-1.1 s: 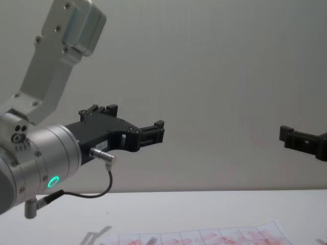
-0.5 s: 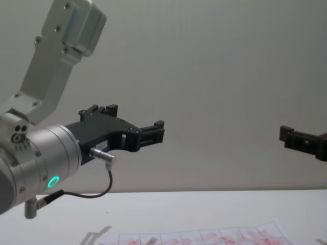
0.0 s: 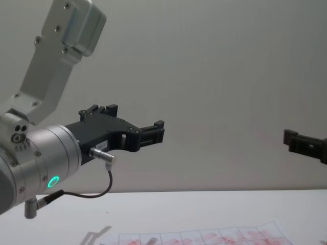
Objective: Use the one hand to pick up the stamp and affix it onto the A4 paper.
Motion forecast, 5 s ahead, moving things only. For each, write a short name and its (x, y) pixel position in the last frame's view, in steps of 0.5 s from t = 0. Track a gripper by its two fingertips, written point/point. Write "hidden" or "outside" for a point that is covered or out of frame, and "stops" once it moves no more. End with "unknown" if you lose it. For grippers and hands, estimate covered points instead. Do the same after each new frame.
wooden stamp: hidden hidden hidden hidden hidden hidden (326, 233) (325, 230) (312, 216) (278, 204) (247, 220)
robot's right gripper: (283, 140)/outside (324, 177)/outside outside outside (314, 236)/outside (308, 238)/outside (315, 237)/(326, 234) (316, 236)/(325, 235) (297, 215)/(305, 212) (257, 199)/(263, 195) (222, 221)/(228, 216)

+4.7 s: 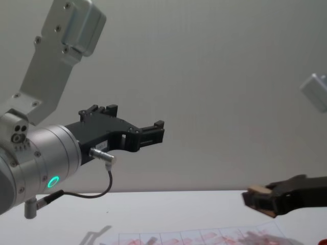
wooden stamp: (262, 201) (237, 232) (235, 243) (238, 229) (249, 208) (280, 190) (318, 197) hidden (326, 219) (325, 224) (324, 228)
robot's right gripper: (241, 201)/(247, 197) (218, 236)/(223, 231) outside outside (227, 208)/(232, 202) (257, 188)/(264, 183) (304, 199)/(312, 196) (325, 223)/outside (320, 224)/outside (315, 225)/(326, 221) (305, 228)/outside

